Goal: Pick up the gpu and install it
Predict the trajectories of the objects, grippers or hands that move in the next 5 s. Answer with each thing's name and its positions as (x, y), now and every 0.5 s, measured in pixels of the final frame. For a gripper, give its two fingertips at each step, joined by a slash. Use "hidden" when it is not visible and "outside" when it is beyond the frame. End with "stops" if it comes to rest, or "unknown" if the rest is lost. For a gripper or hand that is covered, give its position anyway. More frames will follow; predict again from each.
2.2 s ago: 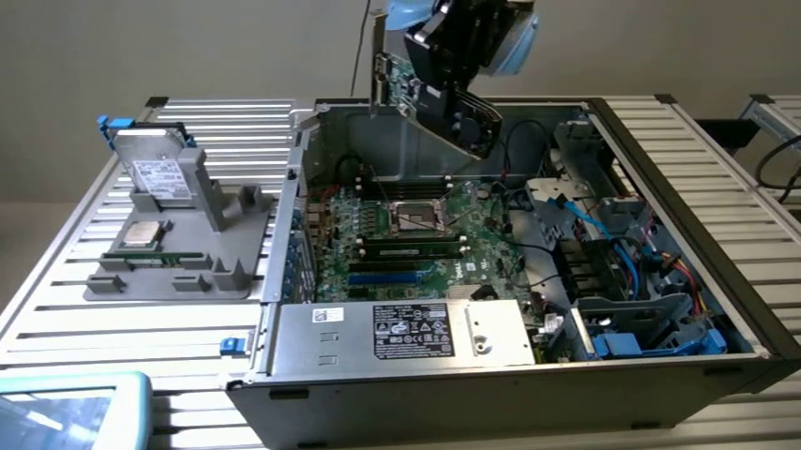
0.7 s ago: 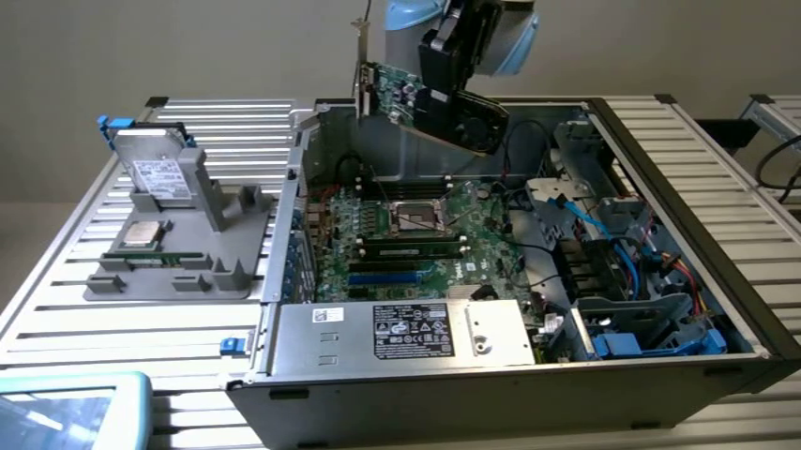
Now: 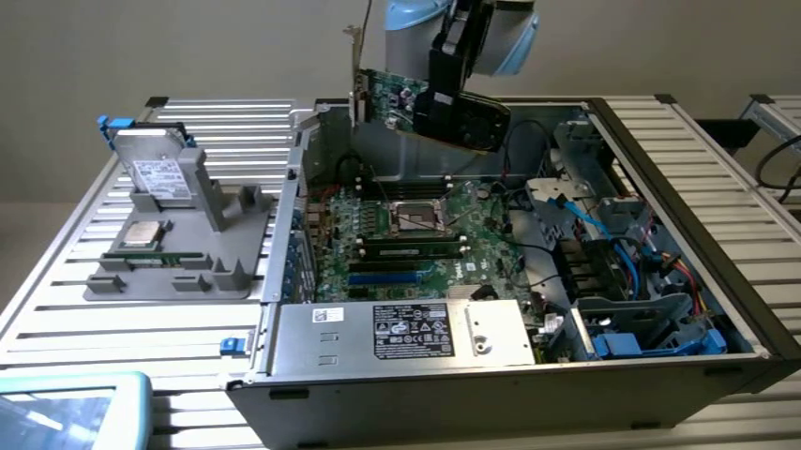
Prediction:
graphics card with black cooler: (434, 109) (436, 111) (438, 114) (442, 118) (445, 121) (445, 122) (439, 126) (431, 130) (422, 134) (414, 139) (409, 144)
gripper: (444, 109)/(439, 117) (445, 110)/(442, 119) (449, 111)/(448, 121) (455, 113)/(455, 122) (456, 116)/(457, 126) (456, 117)/(457, 126) (452, 120)/(454, 130) (445, 124)/(446, 133) (434, 129)/(436, 139) (423, 135)/(424, 144) (419, 140)/(421, 150)

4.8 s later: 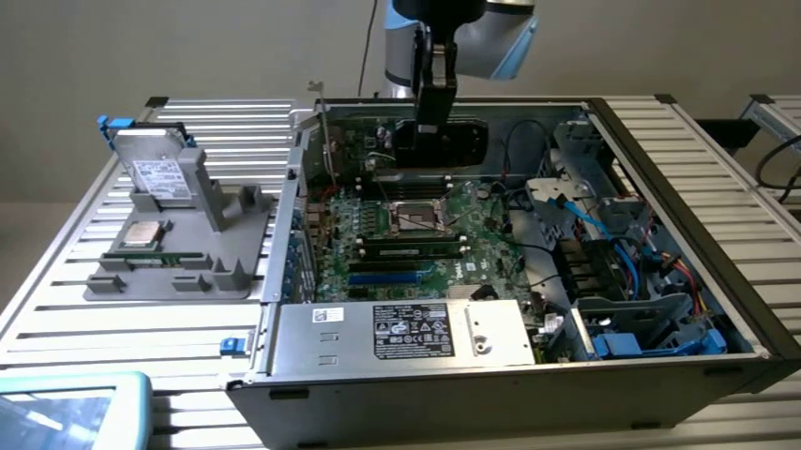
graphics card with black cooler: (409, 141) (408, 148) (408, 155) (407, 162) (406, 170) (406, 177) (405, 185) (405, 192) (405, 200) (404, 207) (404, 214)
gripper: (420, 138)/(421, 147) (419, 144)/(420, 154) (418, 151)/(419, 161) (417, 158)/(418, 168) (417, 165)/(418, 175) (416, 172)/(417, 182) (416, 180)/(417, 190) (415, 188)/(416, 198) (415, 197)/(416, 207) (413, 204)/(414, 214) (413, 210)/(414, 221)

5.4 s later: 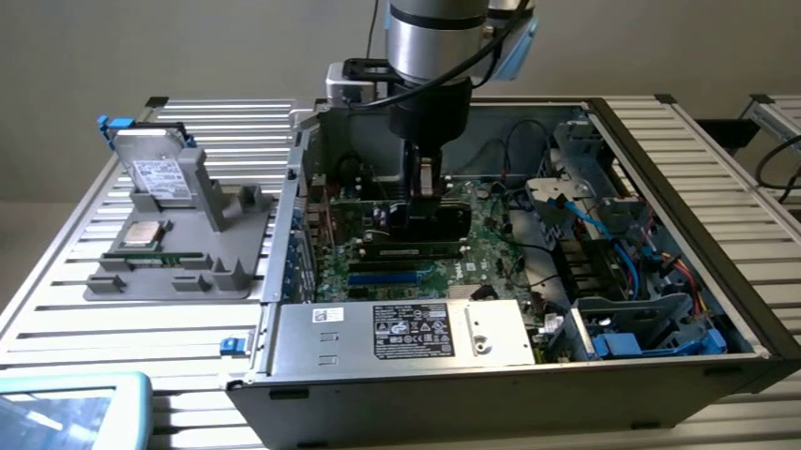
graphics card with black cooler: (403, 220) (402, 226) (400, 231) (398, 234) (397, 238) (397, 239) stops
gripper: (412, 214)/(413, 225) (411, 220)/(412, 231) (410, 225)/(411, 235) (408, 227)/(409, 238) (407, 231)/(408, 242) (407, 232)/(408, 242) (407, 232)/(408, 242) (406, 232)/(407, 243) stops

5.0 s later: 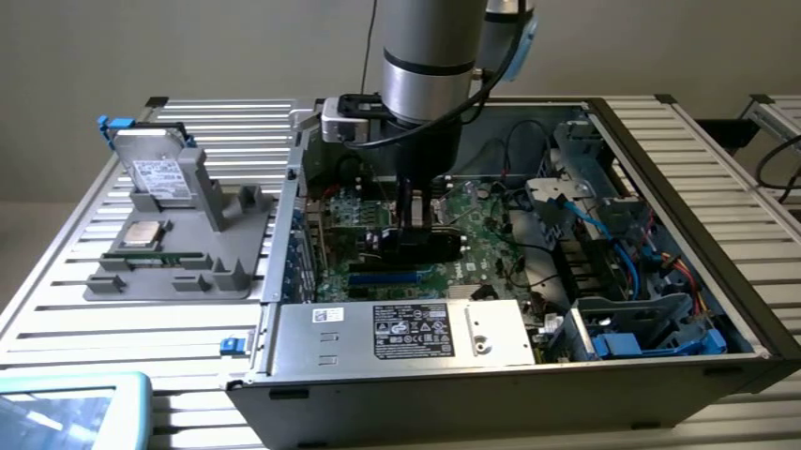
graphics card with black cooler: (394, 244) (394, 245) (393, 246) (388, 250) (383, 252) (381, 254) stops
gripper: (404, 238)/(405, 249) (404, 239)/(405, 250) (403, 240)/(404, 250) (400, 244)/(401, 255) (395, 245)/(396, 255) (394, 247)/(394, 257) (392, 248)/(393, 258) stops

